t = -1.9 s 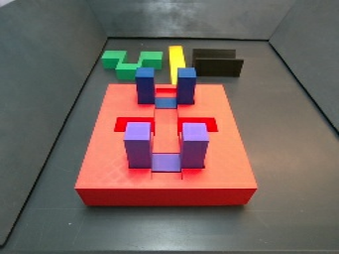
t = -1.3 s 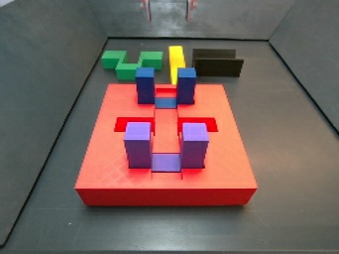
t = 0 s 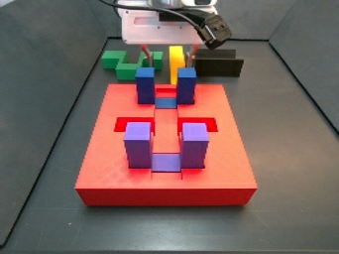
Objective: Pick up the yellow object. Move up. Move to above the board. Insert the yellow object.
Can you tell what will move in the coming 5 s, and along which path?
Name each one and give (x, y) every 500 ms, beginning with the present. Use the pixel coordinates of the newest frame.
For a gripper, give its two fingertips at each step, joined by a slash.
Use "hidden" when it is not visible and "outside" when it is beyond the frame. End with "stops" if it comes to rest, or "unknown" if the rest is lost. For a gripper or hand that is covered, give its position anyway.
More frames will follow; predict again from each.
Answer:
yellow bar: (177, 66) (176, 66) (175, 66) (172, 66) (169, 66) (166, 66) (167, 65) (168, 65) (169, 63) (168, 53) hidden
gripper: (186, 69)/(153, 70) (184, 73)/(151, 73) (184, 71)/(152, 71) (184, 73)/(152, 72) (183, 74)/(152, 72) (176, 73)/(157, 73) (175, 72)/(161, 72) (175, 73)/(161, 72) (176, 74)/(162, 73) (176, 56)/(161, 56) outside

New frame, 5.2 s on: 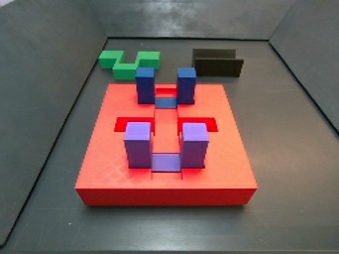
yellow bar: hidden hidden hidden hidden (175, 2) (192, 46) (186, 79) (172, 88) (171, 91) (169, 93) (166, 96)
gripper: outside outside outside outside outside (204, 43)/(175, 44) (195, 75)/(170, 76) (182, 85)/(157, 85) (181, 86)/(156, 87) (178, 88)/(152, 89) (176, 90)/(151, 91)

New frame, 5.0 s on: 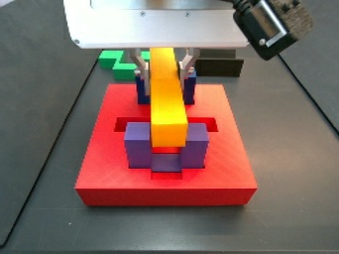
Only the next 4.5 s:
yellow bar: (166, 96) (171, 99) (173, 100) (170, 111) (169, 122) (169, 127) (169, 130) (168, 128) (167, 128) (165, 130)
gripper: (176, 90)/(151, 91) (180, 92)/(155, 93) (182, 93)/(157, 93) (180, 104)/(156, 105) (178, 116)/(155, 117) (178, 122)/(155, 123) (179, 126)/(155, 126) (178, 124)/(155, 125) (177, 124)/(155, 125) (176, 126)/(153, 126)

